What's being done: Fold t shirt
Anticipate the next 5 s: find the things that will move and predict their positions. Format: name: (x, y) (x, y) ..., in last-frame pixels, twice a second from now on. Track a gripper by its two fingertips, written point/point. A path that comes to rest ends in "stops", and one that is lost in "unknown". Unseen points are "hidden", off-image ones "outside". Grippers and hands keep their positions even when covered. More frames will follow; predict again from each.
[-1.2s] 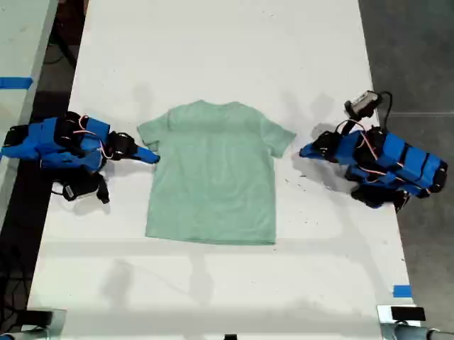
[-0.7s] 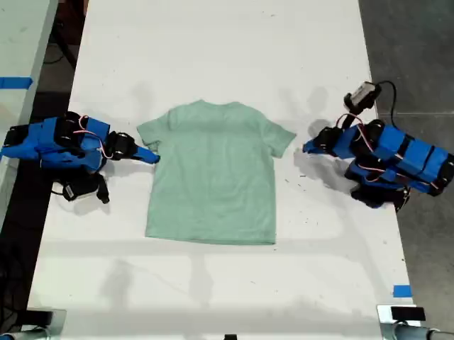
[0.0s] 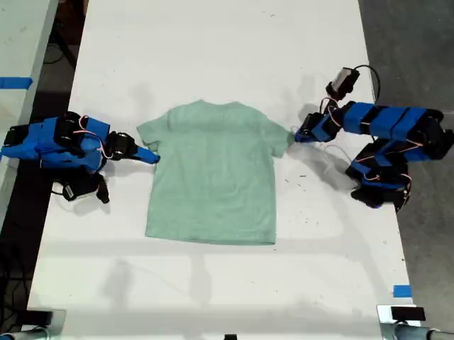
robot's right gripper: (304, 137)/(302, 136) (304, 137)/(296, 132) (299, 129)/(288, 122) (293, 131)/(288, 129) (263, 114)/(262, 114) (231, 142)/(219, 144) (287, 123)/(285, 123) (301, 156)/(300, 155) (308, 160)/(307, 159) stops

